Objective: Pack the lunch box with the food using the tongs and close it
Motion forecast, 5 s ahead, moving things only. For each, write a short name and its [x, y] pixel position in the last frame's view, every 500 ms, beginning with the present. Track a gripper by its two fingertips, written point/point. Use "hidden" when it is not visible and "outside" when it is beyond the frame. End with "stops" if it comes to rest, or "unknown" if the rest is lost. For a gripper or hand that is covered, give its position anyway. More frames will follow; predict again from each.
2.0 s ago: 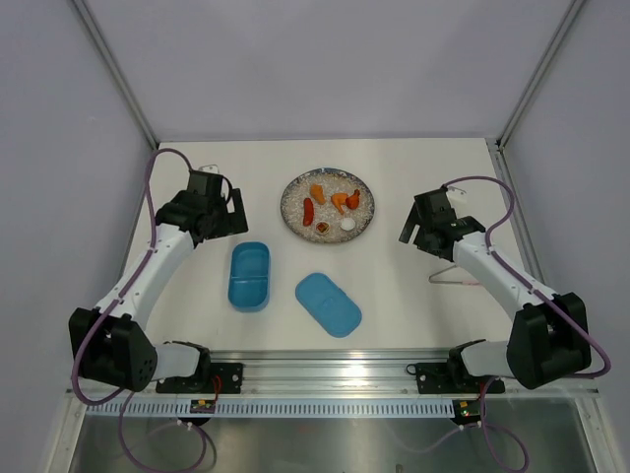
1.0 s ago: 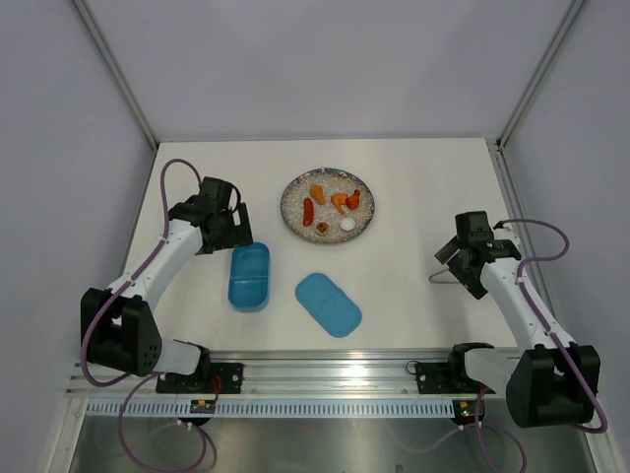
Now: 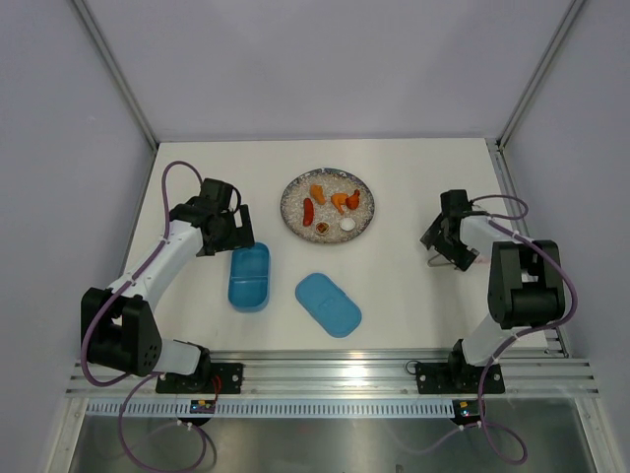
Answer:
metal tongs with pink tips: [456, 256] [452, 243] [450, 239] [450, 239] [440, 238] [405, 243] [401, 243] stops
blue lunch box: [249, 277] [249, 277] [249, 277] [249, 277] [249, 277] [249, 277] [249, 277] [254, 275] [273, 266] stops
left gripper: [251, 244]/[201, 255] [252, 244]/[201, 255] [253, 245]/[202, 255] [253, 246]/[202, 256] [253, 248]/[202, 257] [256, 251]/[205, 258] [256, 258]/[206, 270] [260, 270]/[216, 290] [281, 262]/[238, 285] [281, 261]/[239, 283] [276, 254]/[235, 276]
right gripper: [423, 241]/[464, 270] [410, 241]/[453, 254] [407, 234]/[453, 246] [432, 216]/[473, 237] [431, 219]/[444, 225] [388, 229]/[407, 230] [382, 239]/[425, 241] [392, 256]/[433, 267] [389, 257]/[433, 270] [384, 255]/[429, 265] [385, 248]/[417, 254]

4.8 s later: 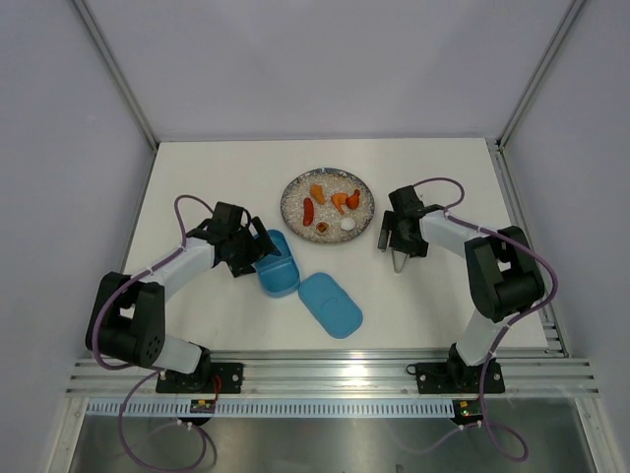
metal tongs with pink tips: [401, 243] [400, 243] [399, 242] [397, 235] [390, 242] [376, 241] [366, 238] [360, 236] [359, 236] stops
left gripper: [279, 254]/[237, 276] [273, 253]/[233, 275] [263, 248]/[221, 272] [260, 247]/[218, 272] stops
right gripper: [382, 248]/[421, 256] [389, 247]/[411, 252] [388, 247]/[411, 251] [390, 239]/[408, 241] [386, 245]/[402, 244] [373, 246]/[390, 242] [364, 243]/[382, 238] [358, 241]/[377, 236] [355, 242]/[376, 237] [353, 244]/[374, 239] [352, 245]/[371, 240]

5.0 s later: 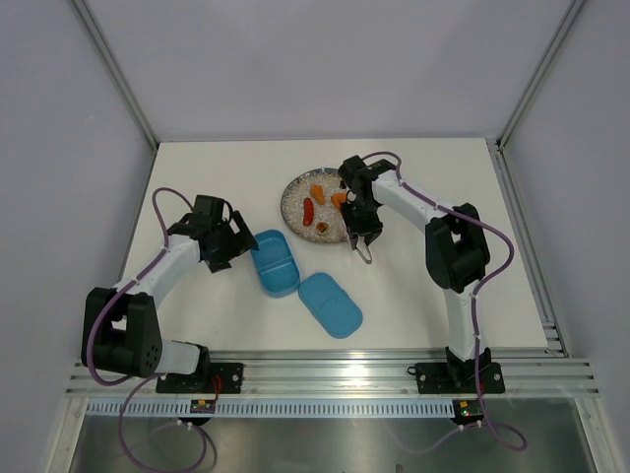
metal tongs with pink tips: [356, 239] [347, 236] [331, 234] [302, 242] [286, 256] [283, 260] [280, 263] [278, 262] [278, 259] [283, 243] [319, 243]
white rice ball: hidden hidden hidden hidden [275, 243] [271, 246] [267, 250] stops
left gripper: [257, 248]/[215, 272] [250, 246]/[208, 270] [243, 244]/[202, 269] [239, 243]/[197, 269] stops
right gripper: [352, 245]/[371, 240] [344, 242]/[361, 236] [328, 241]/[344, 234] [300, 248]/[316, 239] [287, 263]/[300, 252] [283, 267]/[297, 256] [280, 269]/[294, 259] [277, 270]/[293, 258] [277, 266]/[293, 254] [282, 249]/[299, 238] [316, 250]/[334, 243]

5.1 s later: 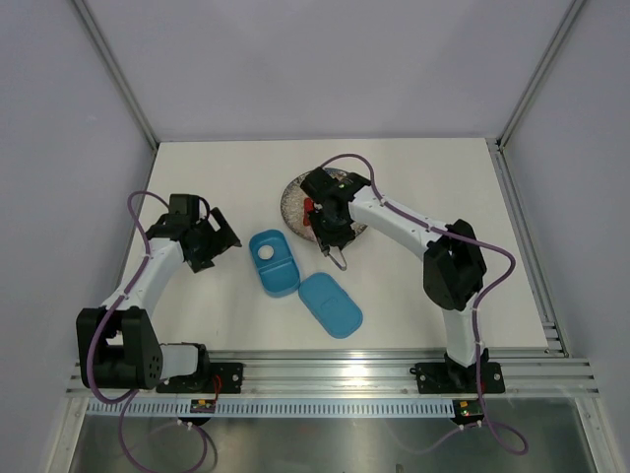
metal tongs with pink tips: [328, 243] [329, 243] [329, 245] [329, 245] [329, 244] [327, 238] [329, 242] [329, 246] [329, 247] [328, 243] [302, 247]
right gripper: [324, 251]/[343, 244] [325, 250]/[344, 243] [325, 252]/[344, 245] [325, 251]/[343, 245] [325, 250]/[343, 244] [322, 244]/[342, 238] [325, 249]/[345, 242] [325, 253]/[344, 247] [326, 254]/[342, 248] [325, 251]/[341, 244] [301, 254]/[314, 246]

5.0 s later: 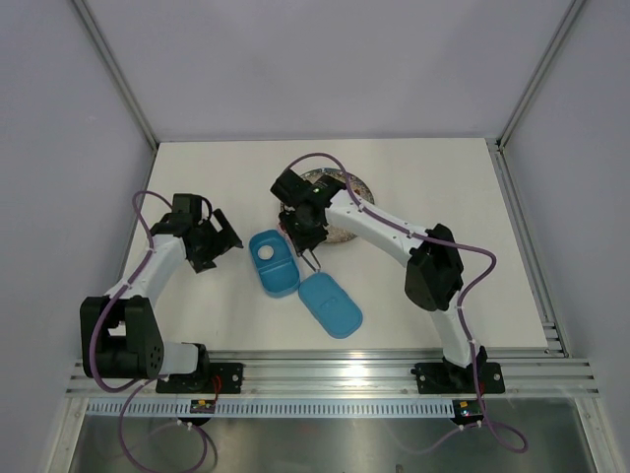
metal tongs with pink tips: [299, 247] [294, 258] [291, 261] [289, 259] [286, 260] [286, 264] [283, 266] [282, 266] [281, 262] [281, 261] [279, 256]
right gripper: [298, 254]/[312, 246] [294, 264]/[307, 256] [291, 268]/[305, 260] [290, 267]/[303, 258] [287, 268]/[301, 259] [287, 272]/[301, 263] [284, 275]/[297, 265] [283, 273]/[297, 264] [280, 270]/[296, 260] [280, 270]/[297, 259] [277, 263]/[296, 253]

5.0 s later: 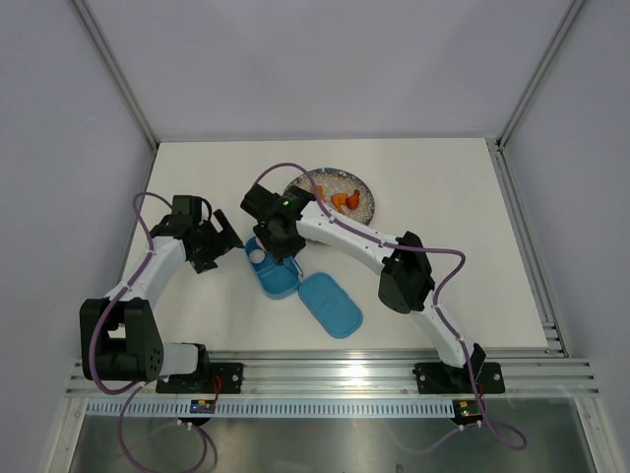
metal tongs with pink tips: [279, 255] [319, 219] [320, 217] [316, 220] [314, 222] [316, 229] [304, 268] [301, 283] stops
red sausage: hidden [308, 212] [308, 212] [308, 213] [307, 213] [307, 223] [285, 253] [281, 274] stops
right gripper: [277, 262]/[295, 252] [315, 226]/[333, 222] [315, 227]/[334, 224] [311, 231]/[329, 228] [311, 232]/[326, 228] [314, 237]/[328, 232] [305, 274]/[315, 263] [305, 288]/[312, 277] stops

